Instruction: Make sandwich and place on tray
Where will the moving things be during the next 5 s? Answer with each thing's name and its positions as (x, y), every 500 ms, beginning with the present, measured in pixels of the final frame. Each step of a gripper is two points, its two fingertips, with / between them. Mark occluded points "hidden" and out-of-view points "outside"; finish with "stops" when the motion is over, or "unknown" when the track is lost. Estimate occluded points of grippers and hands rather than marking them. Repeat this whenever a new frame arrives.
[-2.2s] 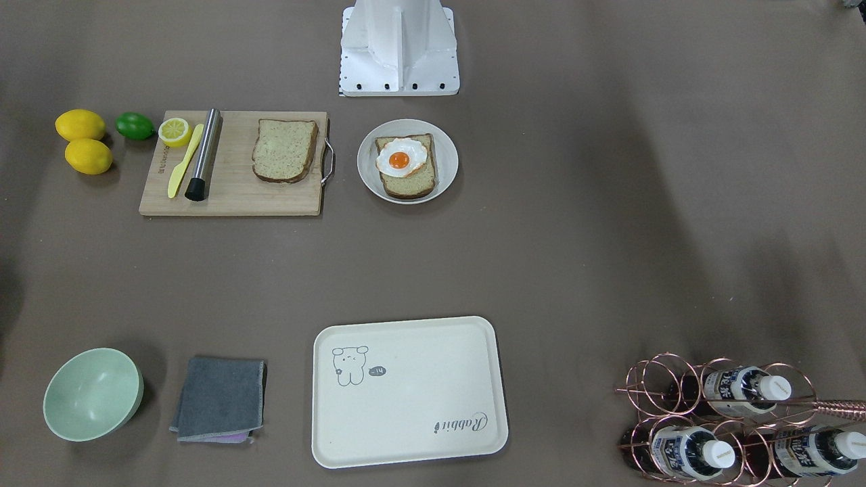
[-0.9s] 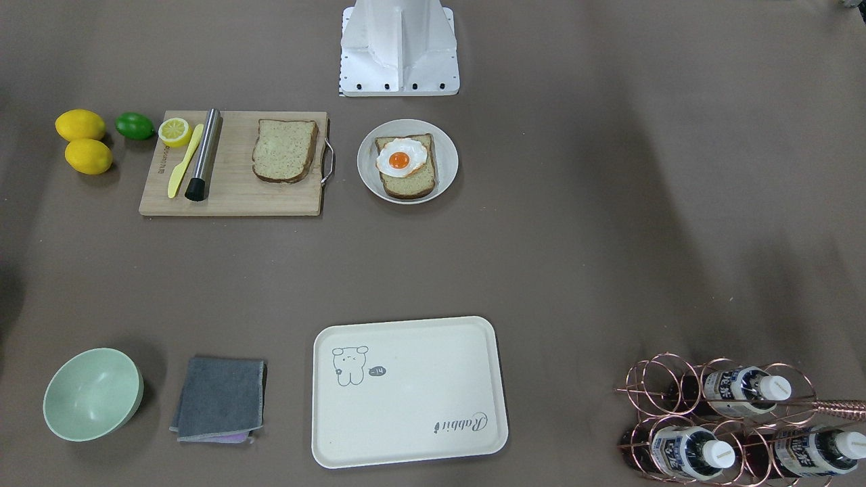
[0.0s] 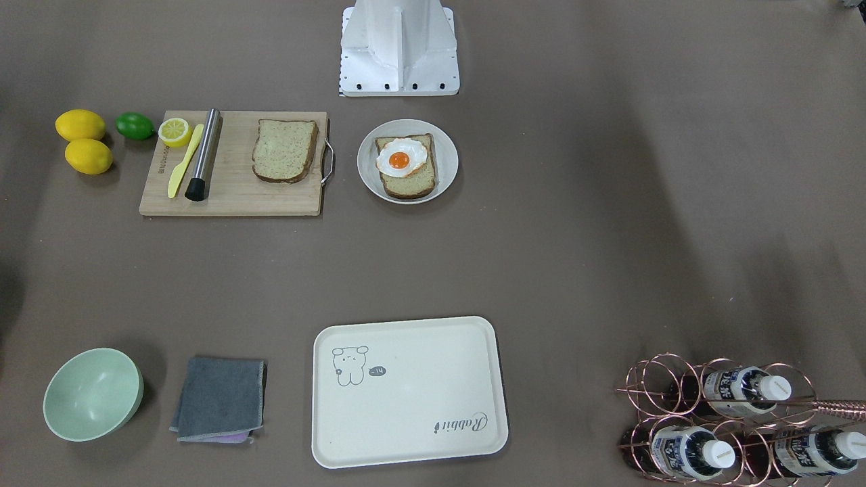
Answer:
robot's left gripper: outside outside outside outside outside/(811, 225) (719, 241)/(669, 225) (604, 216)/(558, 201) (529, 197)/(485, 181) (518, 195)/(474, 179) stops
robot's right gripper: outside outside outside outside outside outside (106, 205)/(55, 210) (199, 161)/(158, 167) (245, 152)/(212, 154) (267, 150)/(240, 152) (275, 149)/(252, 151)

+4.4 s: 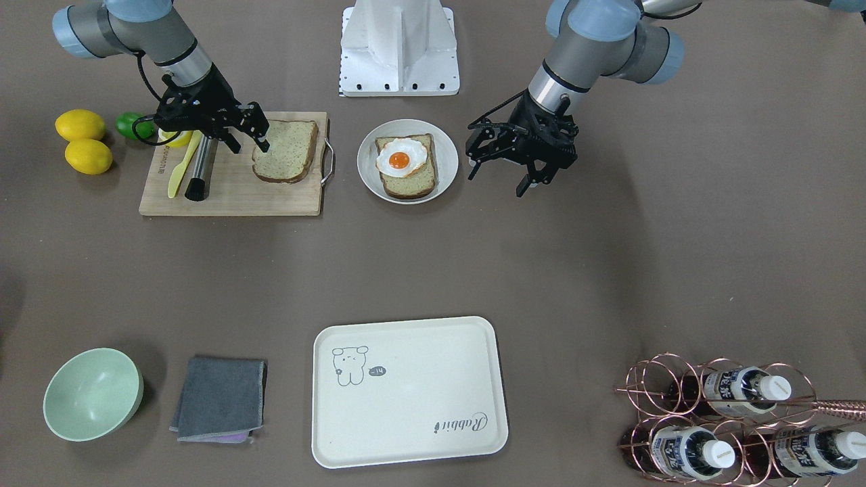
plain bread slice: (284, 150) (287, 150) (290, 150) (293, 148) (302, 148) (341, 150) (379, 152) (410, 154) stops
robot's right gripper: (266, 150)/(239, 152) (274, 149)/(251, 151) (269, 152)/(266, 152) (268, 148)/(265, 148) (297, 141)/(296, 141) (364, 145)/(363, 145) (385, 150)/(383, 151) (389, 149)/(387, 150) (386, 150)/(385, 151) (388, 156)/(358, 166) (327, 195)/(280, 201)

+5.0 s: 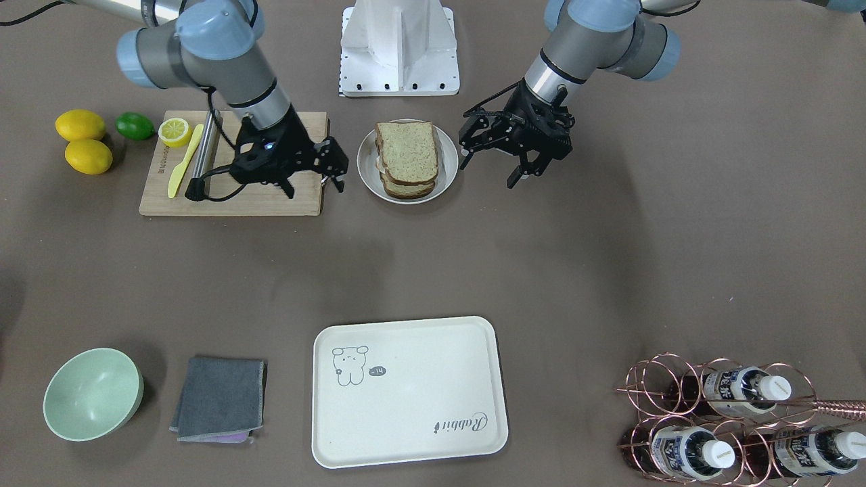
plain bread slice: (407, 153) (407, 153) (407, 153) (407, 153) (407, 153) (407, 153) (407, 153) (407, 153) (406, 151) (406, 155) (418, 200)
round white plate: (407, 161) (407, 161) (407, 161) (407, 161) (407, 161) (407, 161) (407, 161) (407, 161) (406, 160) (406, 164) (419, 210)
egg-topped bread slice: (406, 166) (406, 166) (406, 166) (406, 166) (406, 166) (406, 166) (406, 166) (406, 166) (405, 165) (405, 170) (417, 216)
fried egg: (401, 157) (401, 157) (401, 157) (401, 157) (401, 157) (401, 157) (401, 157) (401, 157) (399, 156) (399, 160) (411, 206)
robot's left gripper: (506, 184)/(462, 166) (497, 177)/(455, 159) (497, 177)/(455, 160) (492, 174)/(453, 159) (482, 167)/(449, 156) (475, 159)/(442, 151) (473, 162)/(443, 156) (462, 162)/(444, 158) (457, 162)/(445, 159) (453, 168)/(452, 168) (467, 205)/(466, 205)
robot's right gripper: (320, 198)/(273, 204) (145, 234)/(86, 241) outside outside stops

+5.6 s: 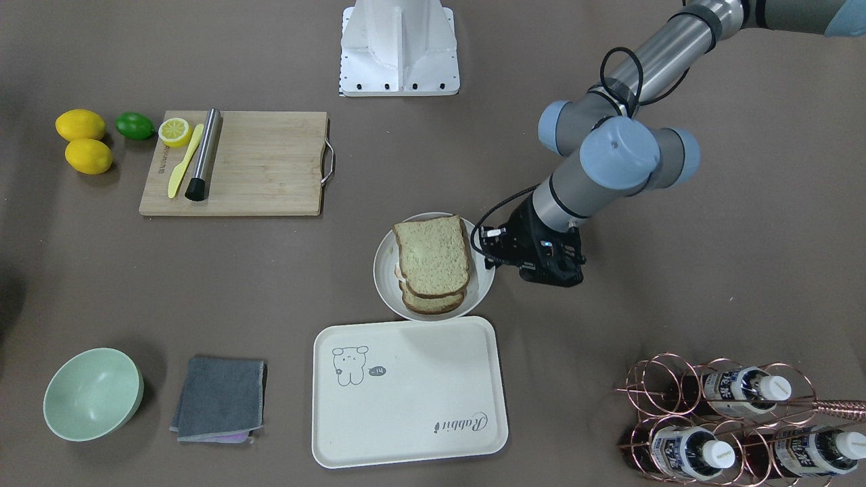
plain bread slice: (433, 256) (421, 310) (408, 364) (405, 369) stops
round white plate: (434, 266) (423, 321) (412, 375) (408, 381) stops
egg-topped bread slice: (432, 273) (421, 327) (409, 380) (406, 385) stops
fried egg: (425, 262) (414, 317) (403, 371) (399, 376) stops
robot's left gripper: (497, 307)/(496, 307) (481, 362)/(480, 362) (469, 372)/(467, 371) (479, 376)/(452, 374) (517, 346)/(466, 338) (552, 266)/(505, 255) (672, 215)/(625, 201) (821, 197)/(770, 179) outside outside outside

